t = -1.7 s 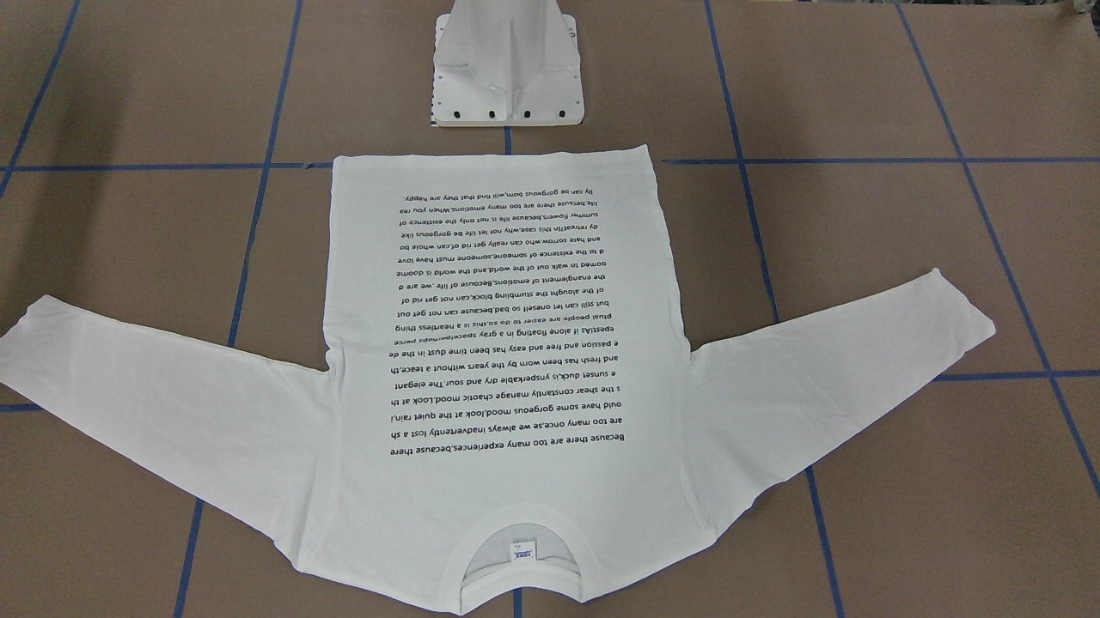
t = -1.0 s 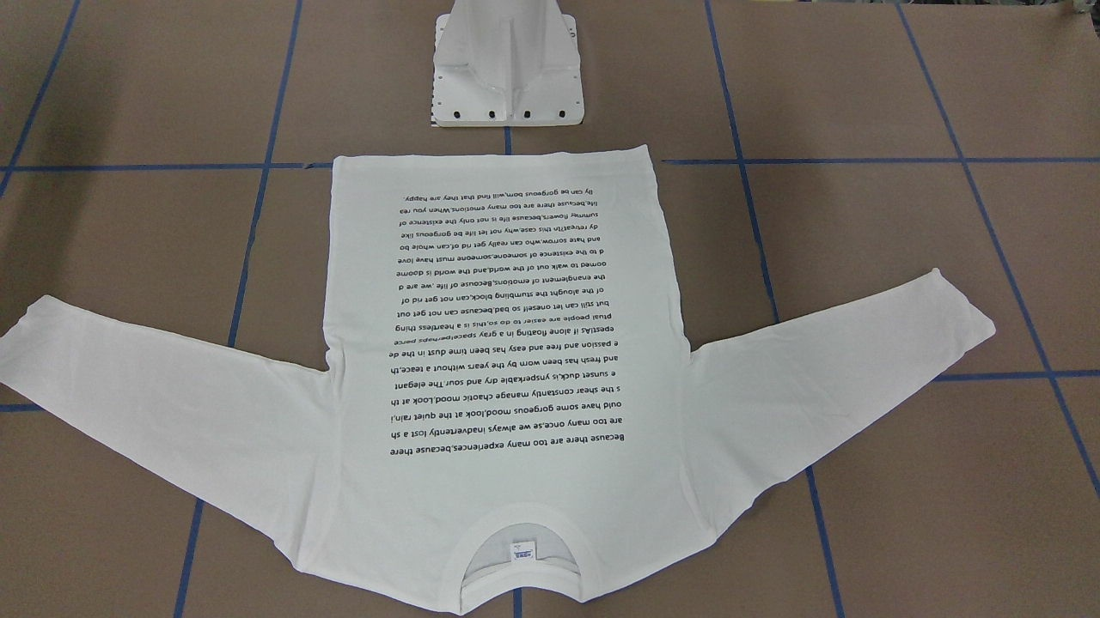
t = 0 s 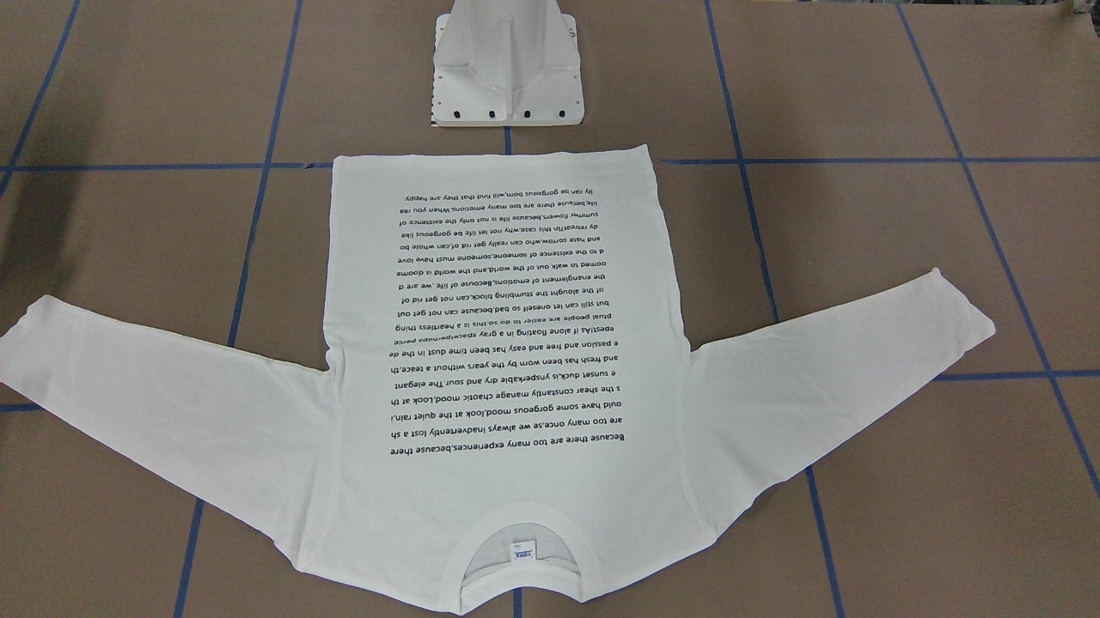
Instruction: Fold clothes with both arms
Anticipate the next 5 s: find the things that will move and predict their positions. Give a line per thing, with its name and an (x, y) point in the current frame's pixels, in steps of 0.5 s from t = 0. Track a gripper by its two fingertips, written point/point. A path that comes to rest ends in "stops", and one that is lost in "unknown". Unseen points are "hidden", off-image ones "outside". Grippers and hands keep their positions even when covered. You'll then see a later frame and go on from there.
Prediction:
white long-sleeved shirt with text: (505, 385) (505, 385) (505, 385) (505, 385) (506, 385) (510, 385) (513, 385) (517, 385) (528, 385) (539, 385) (548, 385)
robot's right gripper: outside (18, 350)/outside (24, 351)/outside (19, 352)/outside (11, 353)/outside outside (1, 324)/outside (143, 311)/(141, 311) (411, 379)/(409, 379) (572, 412)/(571, 412) (625, 413)/(624, 412)

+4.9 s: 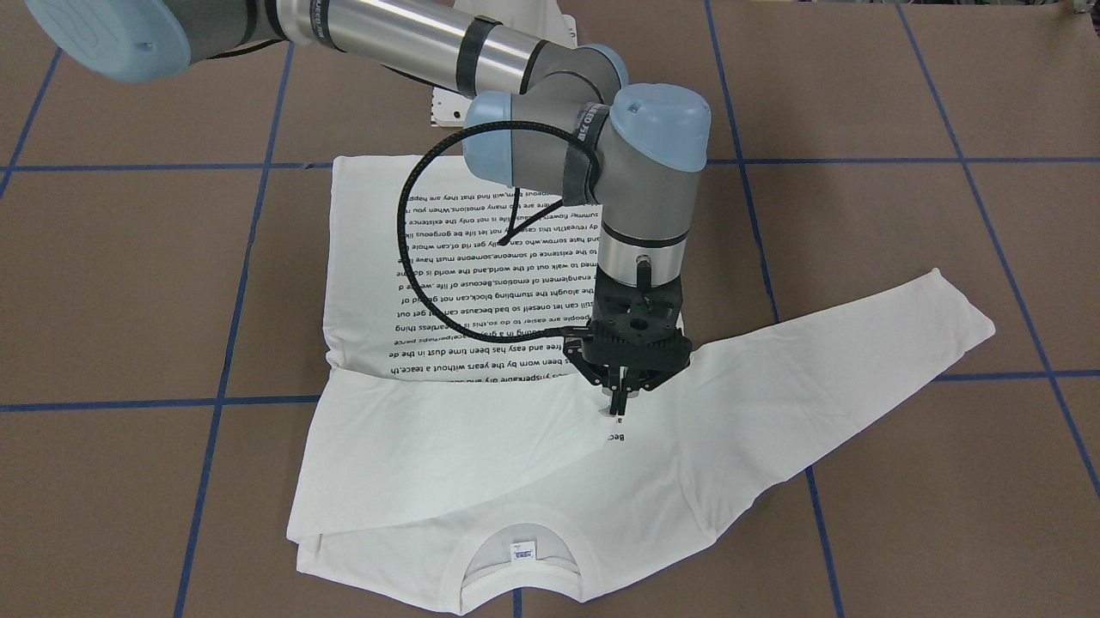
robot's left gripper: outside outside outside outside outside/(1043, 255) (1019, 302)/(958, 271) (968, 307)/(913, 276) (971, 298)/(922, 271) (971, 290)/(926, 265) (965, 290)/(925, 267) (958, 291)/(919, 268)
robot's right gripper: (615, 410)/(614, 410) (668, 415)/(633, 411) (684, 408)/(603, 401) (567, 398)/(483, 403) (326, 352)/(239, 372) (147, 314)/(58, 341) (107, 299)/(20, 325) (95, 282)/(8, 308) stops

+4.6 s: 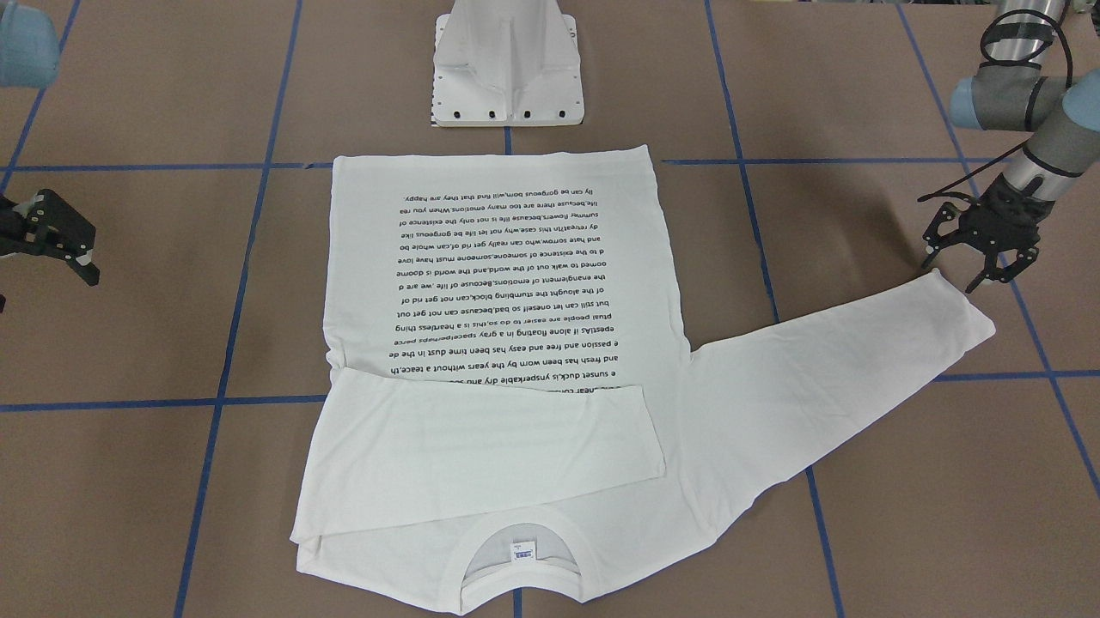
white long-sleeved shirt with text: (548, 385) (548, 385) (548, 385) (548, 385) (548, 385) (545, 385) (534, 385) (522, 386) (518, 385) (514, 383) (509, 381)
robot's left gripper: (964, 290)/(923, 267) (956, 290)/(918, 268) (948, 289)/(916, 270) (939, 285)/(920, 273) (924, 280)/(923, 280) (931, 306)/(930, 306) (880, 375)/(879, 375) (718, 408)/(717, 408) (537, 386)/(536, 385) (438, 355)/(437, 354) (411, 338)/(407, 336)

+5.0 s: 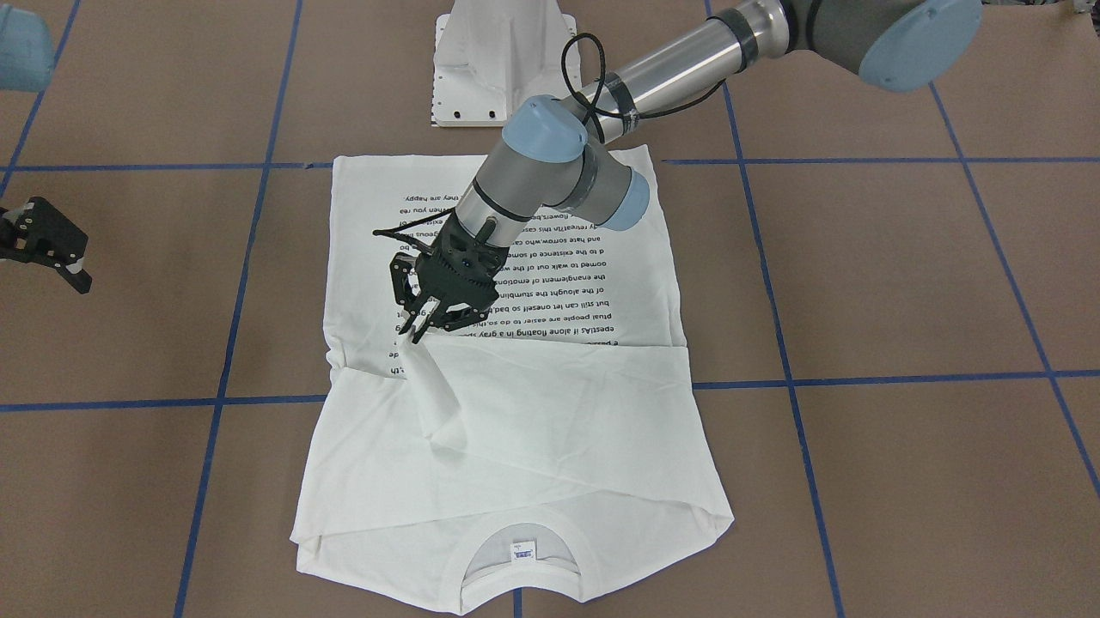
robot's left gripper: (412, 338)/(405, 334) (452, 331)/(401, 298) (592, 323)/(531, 283) (726, 255)/(665, 222) (739, 183)/(684, 165) (691, 163)/(642, 155) (675, 165)/(630, 159) (659, 155)/(625, 150) (651, 153)/(621, 149) stops
robot's right gripper: (85, 289)/outside (148, 303)/(64, 322) (307, 316)/(229, 329) (366, 222)/(295, 231) (363, 147)/(300, 152) (361, 131)/(302, 138) stops

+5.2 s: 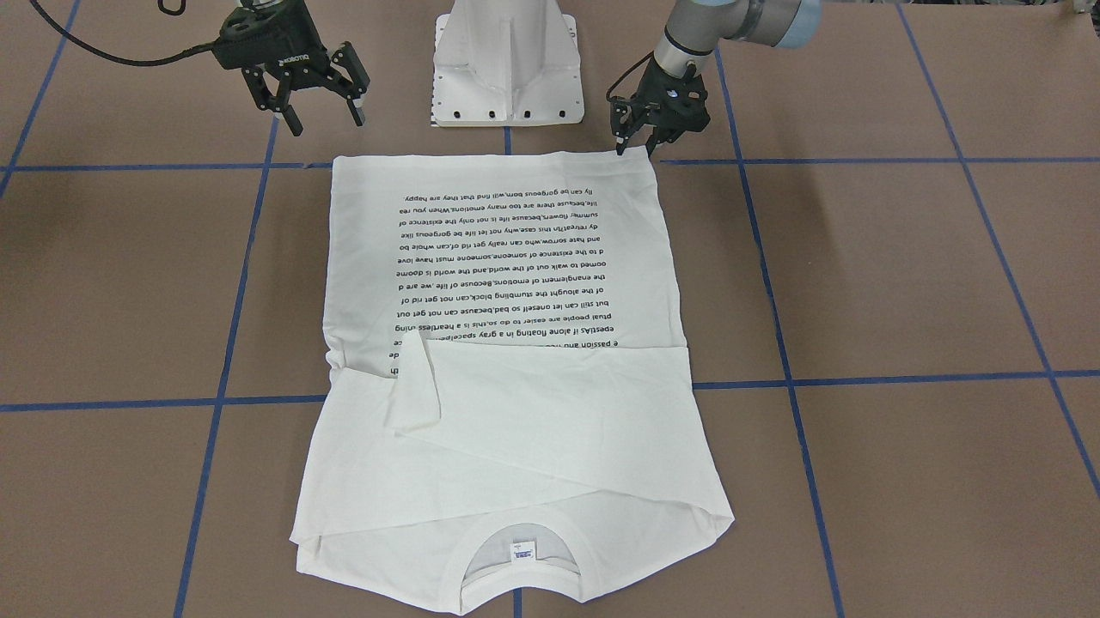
robot's left gripper: (642, 157)/(618, 154) (638, 159)/(621, 157) (632, 161)/(631, 161) (622, 145)/(620, 145) (616, 134)/(614, 134) stops
robot's right gripper: (360, 126)/(303, 135) (361, 125)/(304, 134) (363, 124)/(306, 133) (371, 126)/(318, 131) (370, 142)/(323, 145) (365, 159)/(323, 160) (362, 163)/(327, 164) stops

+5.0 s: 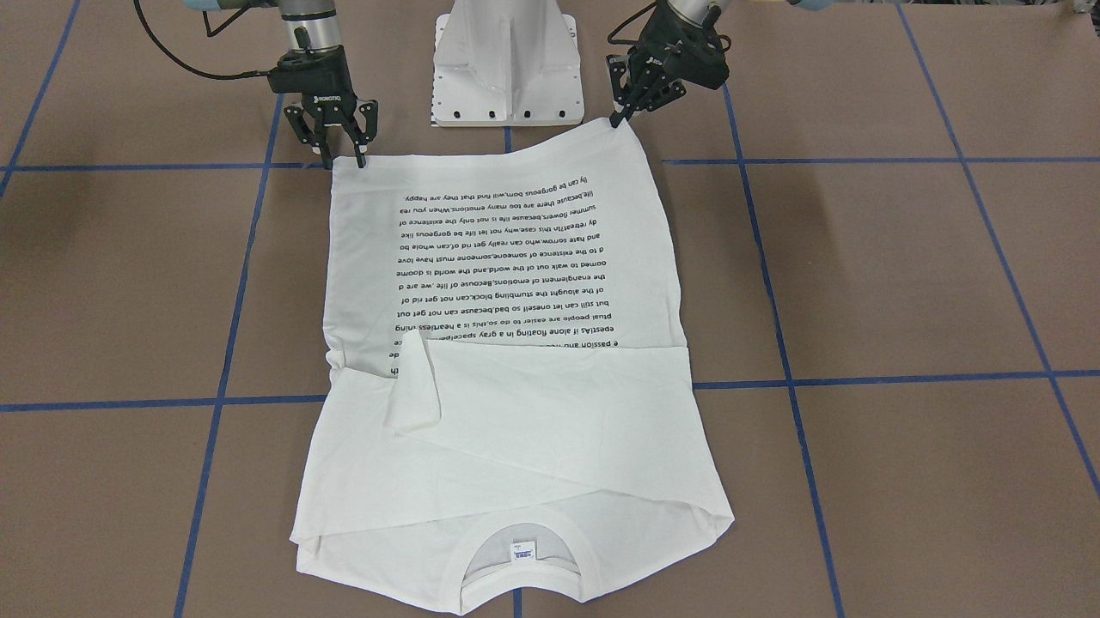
white long-sleeved shirt with text: (509, 378) (509, 377) (509, 377) (509, 376) (508, 326) (507, 272) (510, 313) (513, 358) (515, 377) (517, 385) (519, 391)
robot's left gripper: (615, 128)/(613, 127) (614, 127)/(612, 127) (613, 126)/(612, 125) (613, 125)/(611, 125) (622, 103)/(620, 102) (652, 28)/(650, 27) (657, 109)/(655, 108) (705, 245)/(702, 245) (701, 376)/(698, 376) (706, 444)/(703, 444) (706, 445)/(701, 444)
robot's right gripper: (361, 169)/(332, 170) (364, 168)/(327, 170) (361, 170)/(330, 171) (350, 171)/(348, 171) (338, 129)/(336, 129) (314, 49)/(312, 49) (303, 85)/(300, 85) (310, 221)/(307, 221) (351, 366)/(348, 366) (345, 437)/(342, 437) (329, 450)/(327, 450)

